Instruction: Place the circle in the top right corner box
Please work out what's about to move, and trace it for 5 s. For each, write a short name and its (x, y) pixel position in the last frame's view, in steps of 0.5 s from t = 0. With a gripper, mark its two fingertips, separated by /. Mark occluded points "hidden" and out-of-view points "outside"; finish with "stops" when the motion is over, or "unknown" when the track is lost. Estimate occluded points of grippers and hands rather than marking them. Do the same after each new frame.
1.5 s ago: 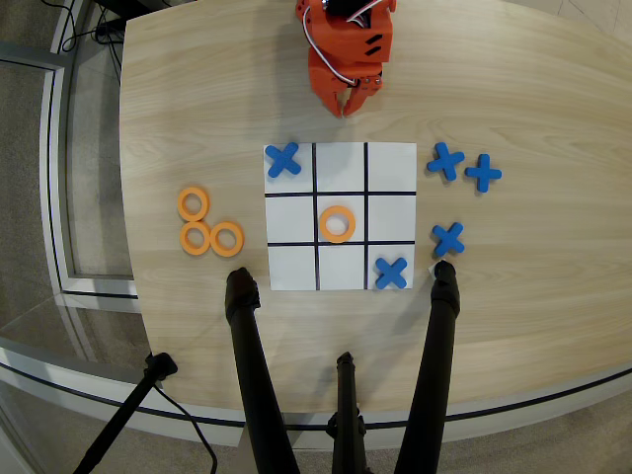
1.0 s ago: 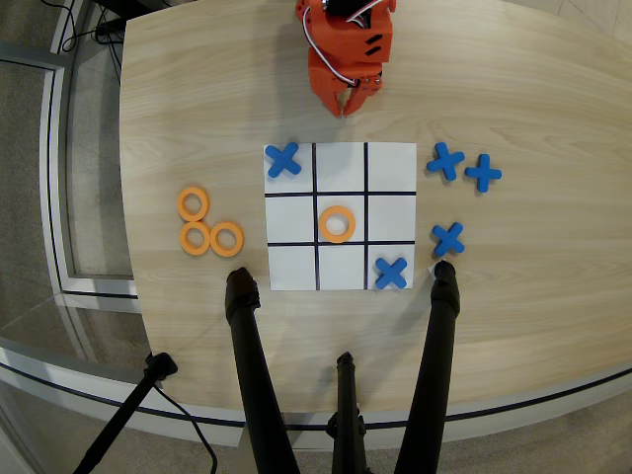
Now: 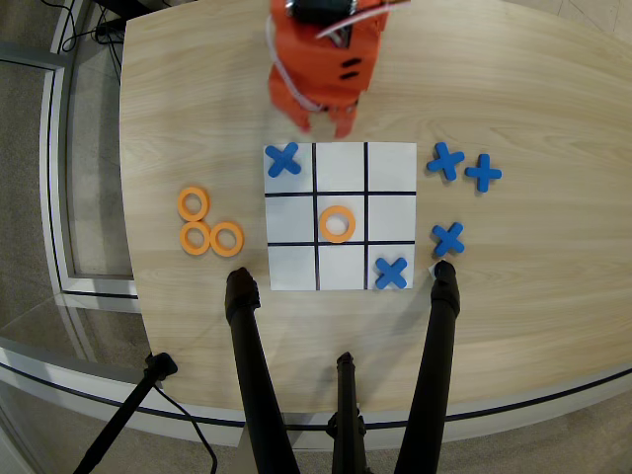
gripper: (309, 134)/(327, 138) (249, 227)/(265, 234) (231, 239)/(246, 247) (234, 245)/(248, 253) (237, 237)/(252, 244) (236, 219)/(251, 228) (240, 196)/(255, 205) (237, 166)/(252, 175) (224, 131)/(231, 135) (207, 138)/(209, 140) (321, 213)/(325, 214)

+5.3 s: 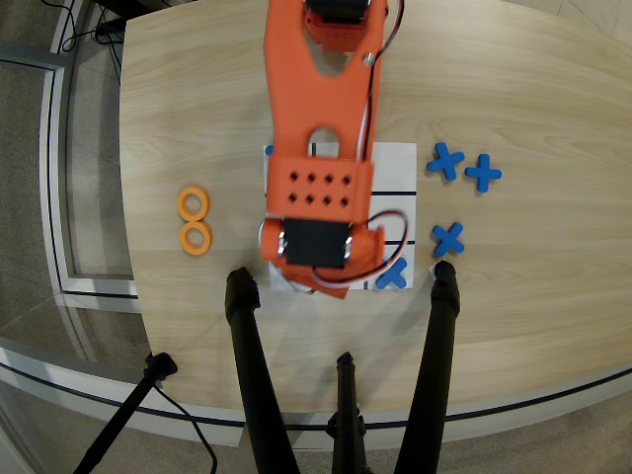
gripper: (314, 264)/(317, 265) (305, 268)/(308, 269) (310, 272)/(313, 273) (302, 273)/(305, 274) (301, 278)/(309, 282) (310, 223)/(321, 226) (328, 119)/(338, 120) (333, 115)/(333, 115) (333, 115)/(333, 115) (244, 30)/(244, 30) (245, 21)/(245, 21)

